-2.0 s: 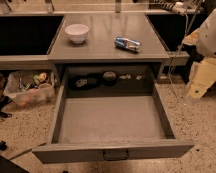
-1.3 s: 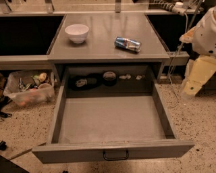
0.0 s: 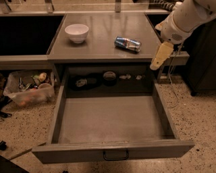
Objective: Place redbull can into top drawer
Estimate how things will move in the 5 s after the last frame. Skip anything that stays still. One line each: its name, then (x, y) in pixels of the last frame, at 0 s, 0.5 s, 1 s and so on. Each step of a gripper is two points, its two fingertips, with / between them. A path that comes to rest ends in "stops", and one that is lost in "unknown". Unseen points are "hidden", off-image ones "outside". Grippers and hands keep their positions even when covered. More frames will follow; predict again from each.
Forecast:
robot gripper: (153, 68)/(156, 27) (151, 66)/(154, 26) (147, 61)/(149, 21) (139, 55)/(142, 16) (132, 54)/(135, 16) (127, 54)/(130, 20) (125, 56)/(129, 23) (127, 53)/(132, 20) (128, 54)/(136, 23) (126, 54)/(133, 29) (124, 51)/(129, 37)

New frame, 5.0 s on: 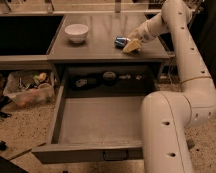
blue and silver Red Bull can: (128, 44) (128, 42) (132, 34) (136, 32) (135, 46) (136, 47) (137, 50) (131, 74) (128, 81) (126, 87) (123, 102)
robot gripper: (124, 51)/(129, 37) (125, 47)/(128, 37) (130, 40)/(133, 28) (134, 39)/(137, 25) (133, 53)/(136, 39) (134, 54)/(136, 40) (134, 57)/(137, 43) (128, 80)/(131, 67) (126, 87)/(128, 74) (123, 93)/(126, 80) (120, 108)/(123, 96)

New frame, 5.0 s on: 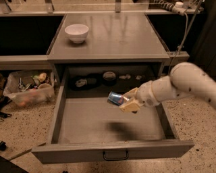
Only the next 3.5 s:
blue and silver Red Bull can: (123, 102) (115, 111) (110, 112) (110, 111) (109, 110) (109, 110) (109, 110) (107, 117)
robot gripper: (120, 108)/(123, 96) (112, 115)/(116, 104) (107, 116)/(112, 106) (106, 115)/(111, 105) (105, 114)/(110, 105) (105, 114)/(110, 105) (105, 114)/(110, 105) (104, 121)/(114, 101)

